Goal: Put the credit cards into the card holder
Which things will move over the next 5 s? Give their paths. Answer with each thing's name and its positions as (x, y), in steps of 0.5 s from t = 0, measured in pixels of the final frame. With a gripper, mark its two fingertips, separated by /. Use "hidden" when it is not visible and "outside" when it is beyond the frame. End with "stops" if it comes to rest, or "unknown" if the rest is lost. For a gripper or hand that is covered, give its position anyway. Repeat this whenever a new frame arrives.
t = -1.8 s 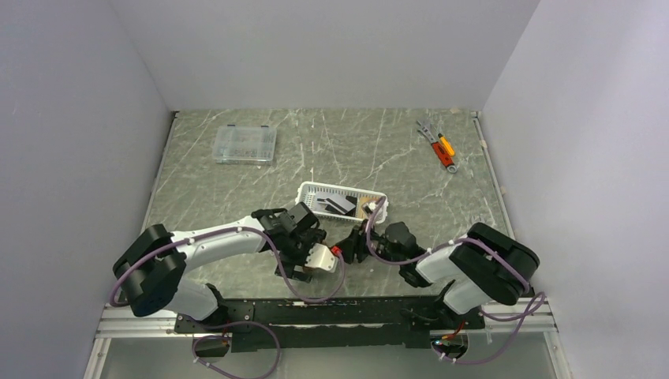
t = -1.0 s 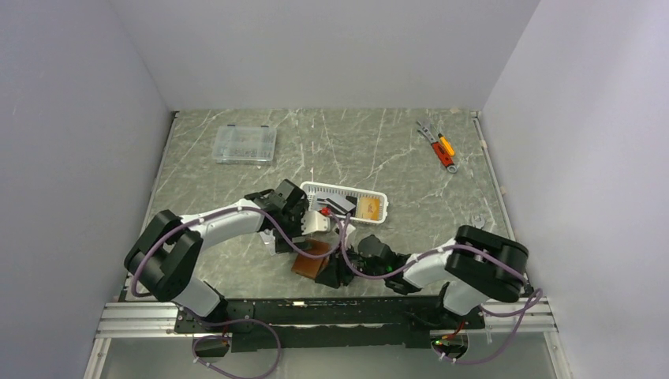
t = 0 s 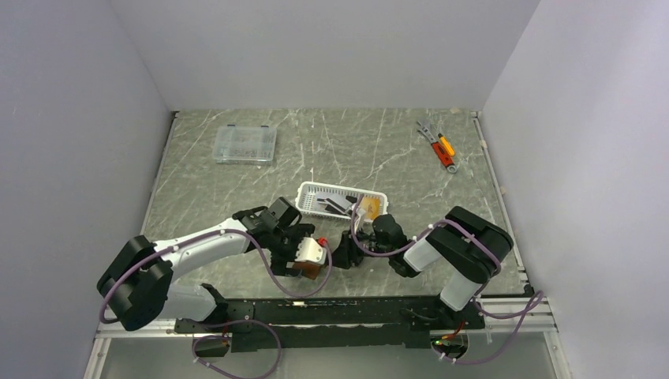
brown leather card holder: (309, 262) (308, 262) (311, 264) (316, 269) (318, 279) (321, 282) (320, 281) (314, 274) (311, 272) stops
robot's left gripper: (301, 244)/(293, 273) (301, 244)/(293, 273) (302, 244)/(294, 272) (303, 243)/(295, 271) (301, 238)/(295, 266) (307, 219)/(304, 248) (312, 236)/(304, 264) (304, 240)/(295, 269) (301, 222)/(296, 250) (298, 232)/(292, 259) (295, 239)/(289, 265)
robot's right gripper: (324, 261)/(329, 257) (319, 265)/(321, 262) (314, 274)/(314, 273) (314, 286)/(314, 286) (322, 296)/(322, 295) (328, 288)/(330, 283) (334, 285)/(335, 285) (325, 259)/(330, 257) (328, 279)/(342, 268) (326, 283)/(339, 270) (323, 271)/(333, 262)

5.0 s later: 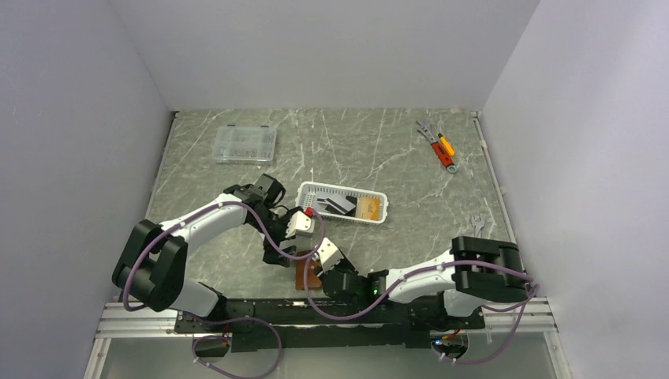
robot's left gripper: (295, 239)/(289, 265) (296, 240)/(290, 267) (307, 241)/(299, 266) (310, 240)/(301, 264) (310, 243)/(299, 268) (308, 236)/(300, 262) (261, 177)/(272, 208) (245, 185)/(262, 212) (276, 218)/(282, 242) (291, 221)/(287, 244) (304, 223)/(297, 242)
robot's right gripper: (323, 270)/(332, 262) (320, 260)/(326, 256) (326, 258)/(331, 255) (326, 265)/(332, 261) (317, 265)/(320, 262) (316, 257)/(325, 252) (329, 253)/(348, 250) (314, 276)/(328, 272) (306, 273)/(310, 272) stops

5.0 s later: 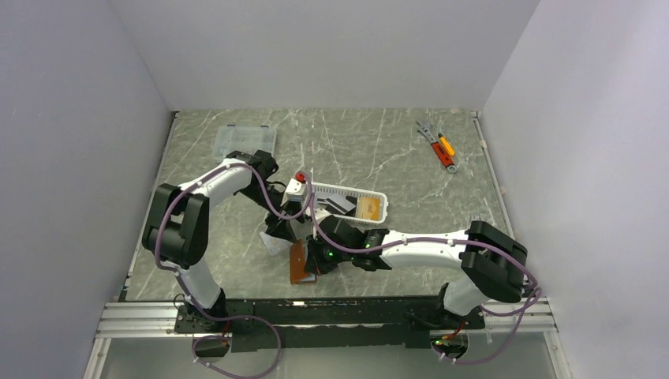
robot's left gripper: (305, 222)/(297, 241) (305, 242)/(300, 250) (307, 241)/(301, 251) (304, 248)/(304, 248) (296, 253)/(296, 253) (297, 251)/(297, 251) (297, 251)/(297, 251) (297, 251)/(297, 251) (297, 252)/(297, 252) (297, 252)/(297, 252) (302, 233)/(293, 256)
robot's right gripper: (305, 269)/(306, 269) (312, 272)/(312, 272) (312, 272)/(312, 272) (308, 274)/(317, 269) (322, 251)/(335, 246) (313, 273)/(327, 258) (313, 270)/(326, 255) (310, 279)/(320, 262) (309, 265)/(315, 258) (312, 258)/(314, 256) (320, 260)/(320, 260)

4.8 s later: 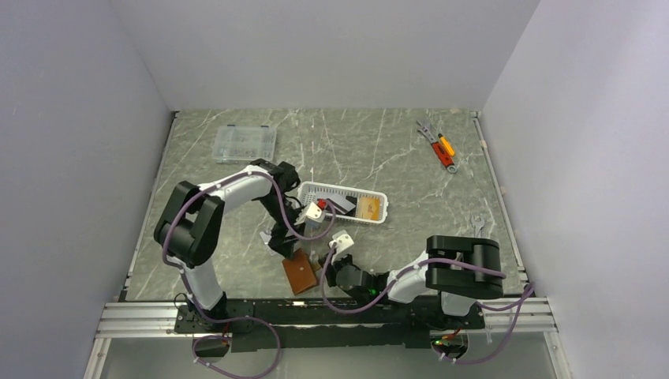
brown leather card holder: (300, 272) (306, 273) (312, 270) (315, 264) stops
robot's left gripper: (302, 239)/(292, 259) (301, 219)/(293, 249) (304, 259)/(289, 285) (312, 251)/(295, 276) (312, 249)/(296, 274) stops
robot's right gripper: (319, 260)/(319, 259) (325, 258)/(325, 257) (328, 257)/(329, 257) (333, 252)/(334, 252) (330, 246)/(338, 247) (326, 246)/(336, 246) (331, 248)/(334, 248) (331, 247)/(335, 247) (334, 247)/(334, 247) (328, 250)/(328, 250) (325, 250)/(325, 250)

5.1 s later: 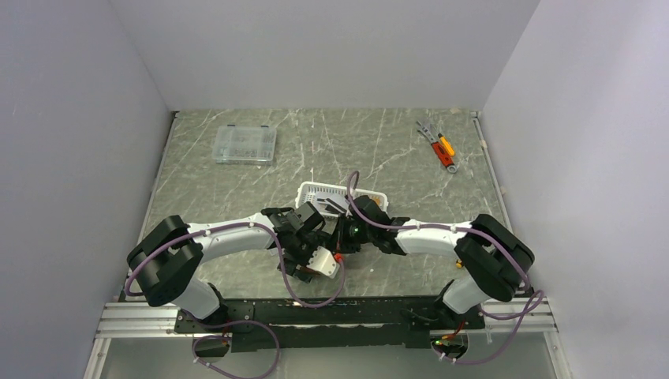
robot's left gripper: (312, 245)/(298, 271) (312, 245)/(298, 272) (312, 246)/(298, 272) (310, 248)/(296, 275) (311, 246)/(297, 274) (308, 260)/(295, 279) stops

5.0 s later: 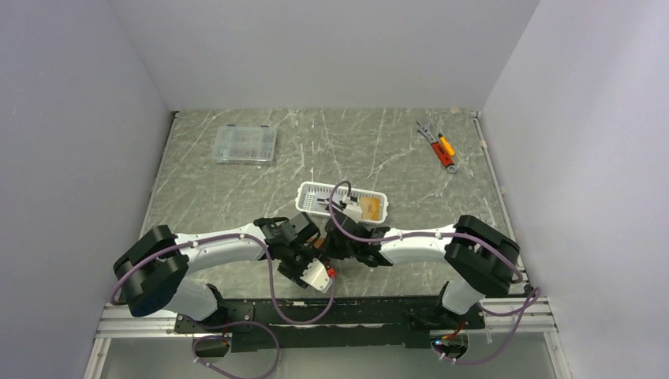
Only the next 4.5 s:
robot's right gripper: (321, 251)/(321, 251) (324, 254)/(324, 254) (333, 247)/(334, 247) (334, 253)/(342, 253) (341, 253)/(341, 253) (335, 253)/(335, 253) (324, 256)/(324, 256) stops

